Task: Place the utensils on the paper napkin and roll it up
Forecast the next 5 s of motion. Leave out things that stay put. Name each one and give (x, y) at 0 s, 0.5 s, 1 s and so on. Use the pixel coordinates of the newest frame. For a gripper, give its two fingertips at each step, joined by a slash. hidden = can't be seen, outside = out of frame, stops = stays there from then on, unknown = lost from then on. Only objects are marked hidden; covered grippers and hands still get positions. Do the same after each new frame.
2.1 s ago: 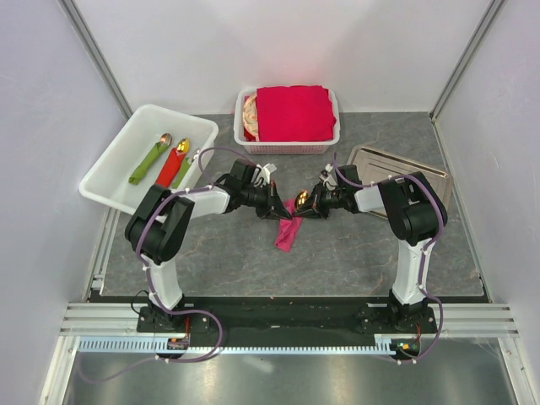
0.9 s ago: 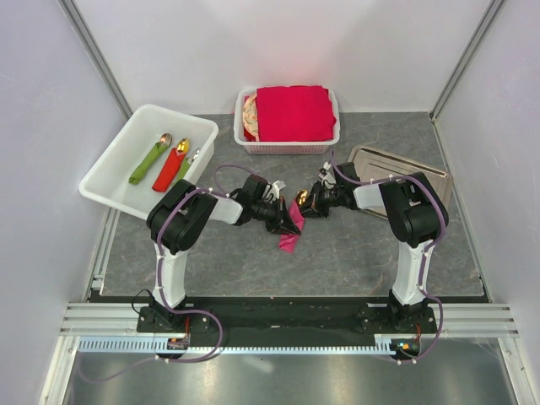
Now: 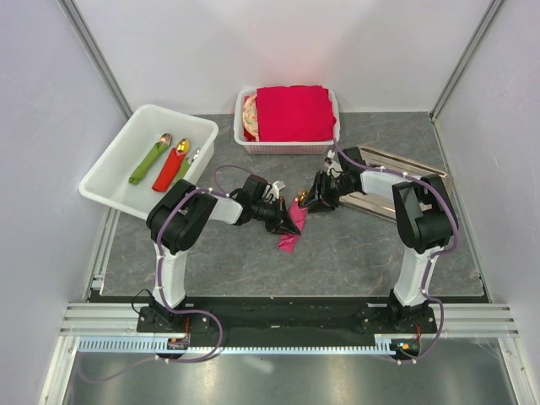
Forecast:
robot's left gripper: (299, 233)/(299, 233) (299, 233)/(299, 233) (297, 233)/(301, 232) (289, 228)/(295, 225) (289, 231)/(290, 230) (291, 239)/(292, 238) (290, 239)/(290, 239) (290, 239)/(290, 239) (290, 238)/(292, 237) (291, 236)/(292, 235) (289, 245)/(289, 245)
robot's right gripper: (302, 207)/(309, 211) (297, 212)/(303, 215) (299, 218)/(299, 218) (300, 219)/(300, 219) (300, 219)/(300, 219) (300, 219)/(300, 219) (302, 211)/(304, 212) (294, 213)/(295, 213) (298, 230)/(298, 230) stops

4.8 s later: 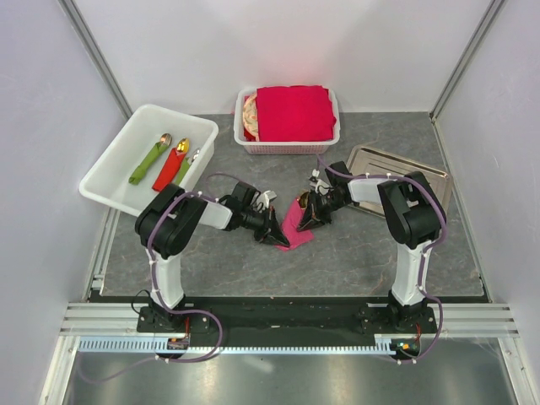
robot's left gripper: (289, 244)/(289, 244) (290, 242)/(290, 242) (291, 246)/(291, 246) (296, 241)/(296, 241) (292, 244)/(292, 244) (290, 224)/(290, 224) (289, 239)/(289, 239) stops
robot's right gripper: (299, 230)/(299, 230) (298, 229)/(298, 229) (298, 228)/(298, 228) (298, 225)/(298, 225) (298, 225)/(298, 225) (298, 225)/(298, 225) (298, 224)/(298, 224) (298, 211)/(306, 212) (296, 207)/(304, 209) (295, 207)/(300, 208) (296, 209)/(296, 209)

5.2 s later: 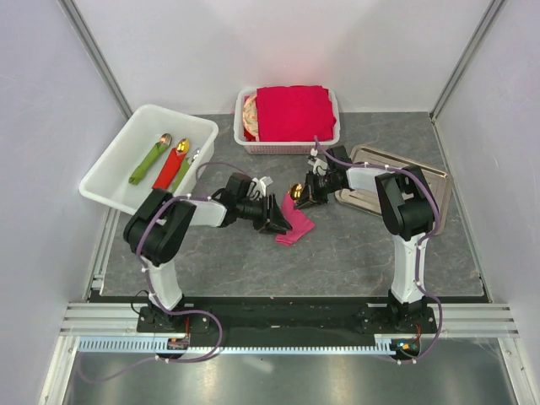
pink paper napkin: (294, 221) (293, 219) (287, 215) (288, 212) (287, 211) (280, 213) (272, 231) (271, 234) (271, 230) (266, 210) (255, 169)
gold spoon: (290, 209) (289, 207) (286, 203) (286, 199) (282, 196) (271, 198) (262, 218) (260, 221) (260, 219) (254, 198) (240, 157)
robot's left gripper: (285, 231)/(291, 228) (255, 198)/(270, 196) (240, 179)/(257, 185) (241, 179)/(253, 187) (243, 184)/(251, 200) (248, 189)/(252, 211) (260, 202)/(260, 227) (266, 209)/(265, 229) (265, 219)/(265, 219) (258, 190)/(258, 190) (244, 152)/(244, 152)
robot's right gripper: (296, 208)/(296, 208) (295, 204)/(295, 204) (292, 197)/(292, 197) (292, 192)/(292, 192) (288, 186)/(288, 186) (275, 192)/(275, 192) (264, 214)/(264, 214) (262, 215)/(262, 215) (262, 214)/(262, 214) (267, 186)/(279, 163) (271, 181)/(285, 172)

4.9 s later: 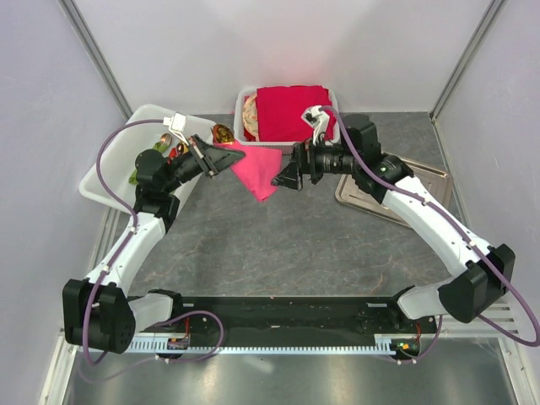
pink paper napkin: (256, 169) (255, 169) (254, 170) (255, 172) (255, 172) (253, 171) (251, 174) (253, 175) (253, 176) stops
robot's right gripper: (273, 180)/(287, 170) (253, 188)/(264, 178) (253, 191)/(255, 189) (252, 194)/(253, 192) (253, 194)/(253, 194) (253, 192)/(253, 192) (250, 194)/(250, 194) (258, 188)/(261, 186) (275, 163)/(284, 155) (250, 185)/(259, 177) (245, 184)/(249, 179)

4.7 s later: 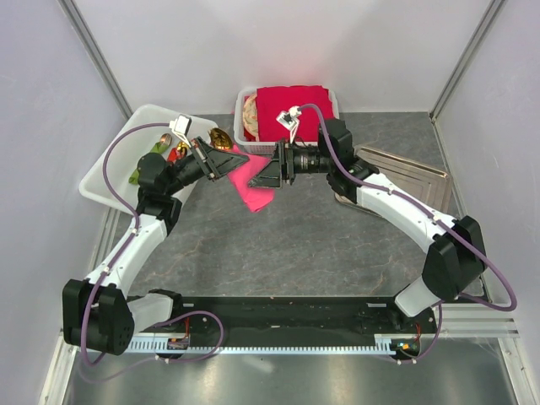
robot's right gripper: (249, 184)/(254, 178) (245, 183)/(247, 181) (246, 183)/(246, 183) (247, 184)/(247, 184) (248, 184)/(248, 184) (248, 184)/(249, 183) (275, 157)/(280, 154) (260, 170)/(262, 165) (255, 187)/(260, 179) (248, 189)/(252, 182) (243, 191)/(245, 187)

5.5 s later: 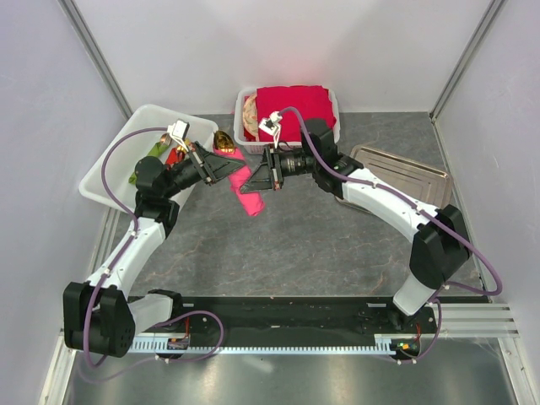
pink paper napkin: (241, 181) (242, 176) (242, 172) (241, 165) (241, 164) (242, 164) (243, 168) (244, 170) (244, 170) (243, 166) (240, 161)
gold spoon: (237, 168) (238, 164) (239, 159) (239, 153) (239, 151) (241, 152) (242, 156) (243, 158) (243, 157) (242, 153) (240, 148)
robot's left gripper: (245, 162)/(245, 162) (241, 165)/(244, 162) (240, 172)/(244, 168) (241, 167)/(242, 164) (242, 165)/(242, 165) (242, 166)/(242, 166) (244, 171)/(244, 171) (244, 172)/(244, 172) (244, 171)/(244, 171) (241, 166)/(241, 166) (240, 162)/(240, 162)
robot's right gripper: (241, 190)/(241, 190) (242, 186)/(242, 186) (243, 181)/(243, 181) (241, 174)/(241, 174) (241, 174)/(241, 174) (241, 176)/(244, 173) (247, 162)/(252, 158) (249, 153)/(249, 153) (250, 166)/(251, 165) (248, 172)/(251, 170) (246, 181)/(247, 180)

